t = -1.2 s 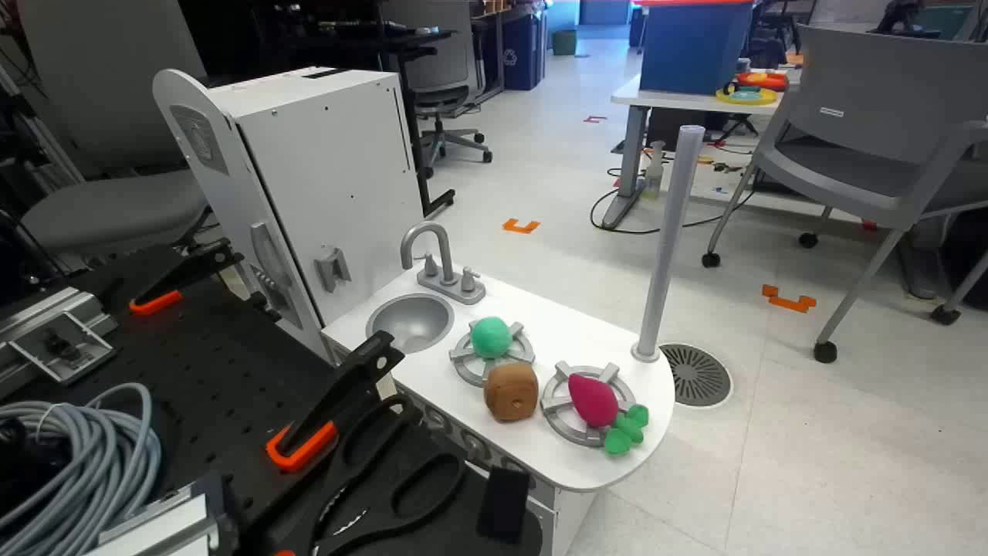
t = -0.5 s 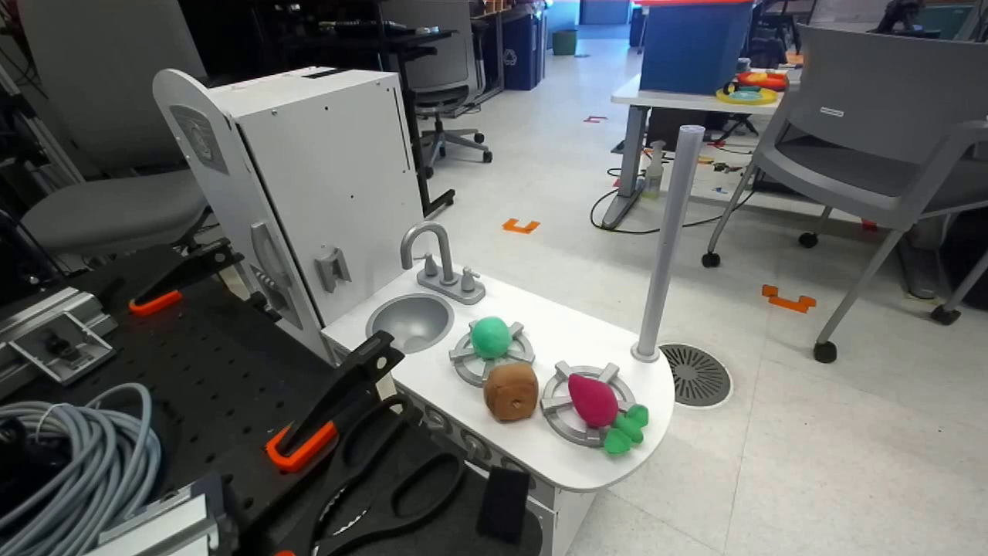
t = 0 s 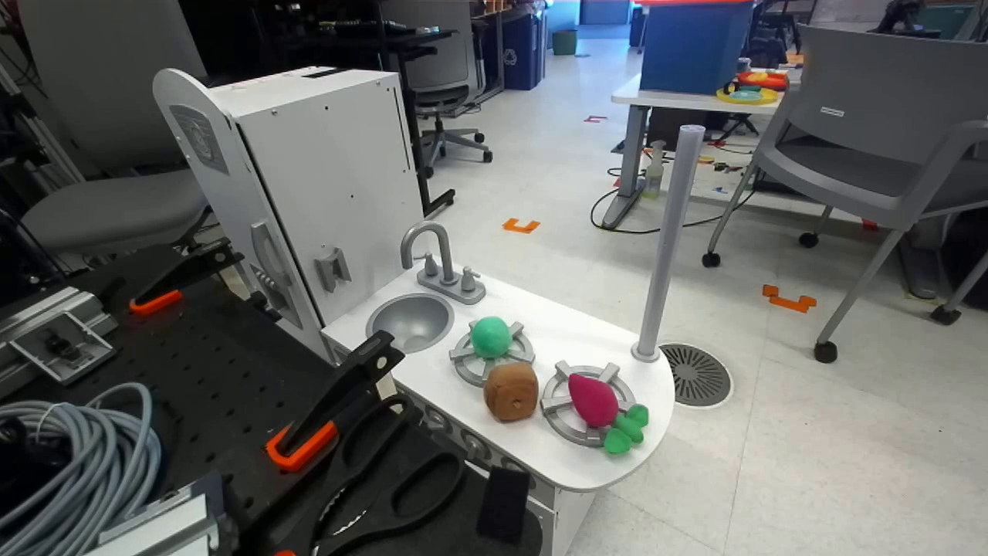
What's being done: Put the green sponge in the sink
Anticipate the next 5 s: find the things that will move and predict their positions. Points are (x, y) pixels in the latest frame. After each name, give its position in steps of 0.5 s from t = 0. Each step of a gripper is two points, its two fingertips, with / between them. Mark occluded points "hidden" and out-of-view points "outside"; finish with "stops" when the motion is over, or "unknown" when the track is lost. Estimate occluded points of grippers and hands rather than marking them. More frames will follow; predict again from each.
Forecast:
green round sponge: (491, 337) (491, 337) (491, 337) (491, 337) (491, 337) (491, 337) (489, 338) (438, 320) (410, 311) (410, 317) (407, 326)
gripper: outside (493, 117)/(444, 99) (489, 254)/(451, 228) (487, 297)/(447, 272) (488, 320)/(450, 295) (520, 348)/(482, 327) (505, 354)/(488, 345) (453, 339)/(452, 339) (417, 325)/(417, 325) (420, 334)/(418, 333) (422, 340)/(402, 331)

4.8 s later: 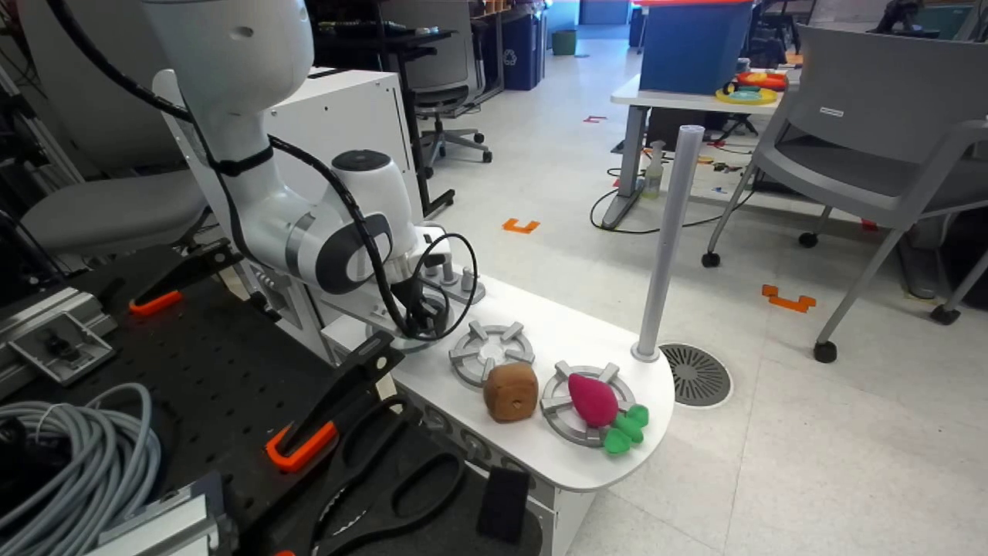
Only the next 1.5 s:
gripper: (419, 338)/(408, 333) (427, 342)/(395, 328) (421, 340)/(382, 324) (389, 325)/(349, 306)

